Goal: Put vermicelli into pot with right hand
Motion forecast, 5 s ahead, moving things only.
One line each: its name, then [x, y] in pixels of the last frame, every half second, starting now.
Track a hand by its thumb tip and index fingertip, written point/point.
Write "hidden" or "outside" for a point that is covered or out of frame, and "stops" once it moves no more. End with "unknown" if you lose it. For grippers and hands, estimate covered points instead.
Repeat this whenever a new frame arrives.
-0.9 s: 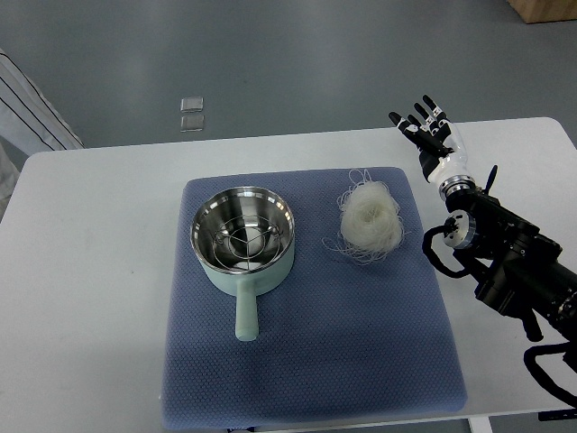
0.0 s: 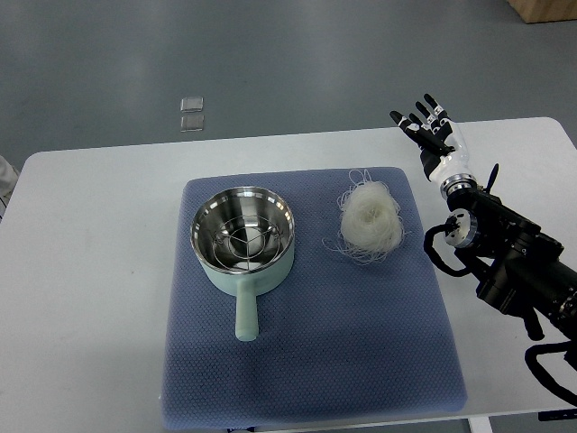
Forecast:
white vermicelli bundle: [371, 219] [371, 219] [371, 219] [371, 219] [371, 219] [371, 222] [372, 224] [374, 225] [366, 220] [353, 184] [301, 167]
black and white robot hand: [404, 126]/[391, 113] [399, 131]/[387, 110] [388, 142]/[379, 106] [378, 153]/[371, 102] [381, 200]/[341, 155] [382, 232]/[328, 197] [380, 235]/[335, 204] [379, 230]/[348, 205] [366, 215]/[345, 196] [354, 173]/[335, 153] [301, 154]/[279, 134]

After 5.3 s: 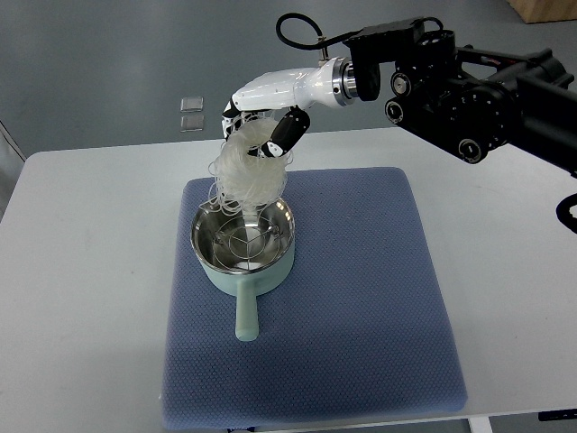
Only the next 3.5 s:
white vermicelli bundle: [252, 166] [240, 224] [240, 234] stops
black and white robot hand: [250, 152]/[225, 133] [239, 211]/[214, 192] [251, 220]/[219, 208] [265, 201]/[201, 160] [318, 133]/[285, 111] [375, 102]/[364, 92] [391, 129]/[379, 119] [382, 125]/[369, 113]

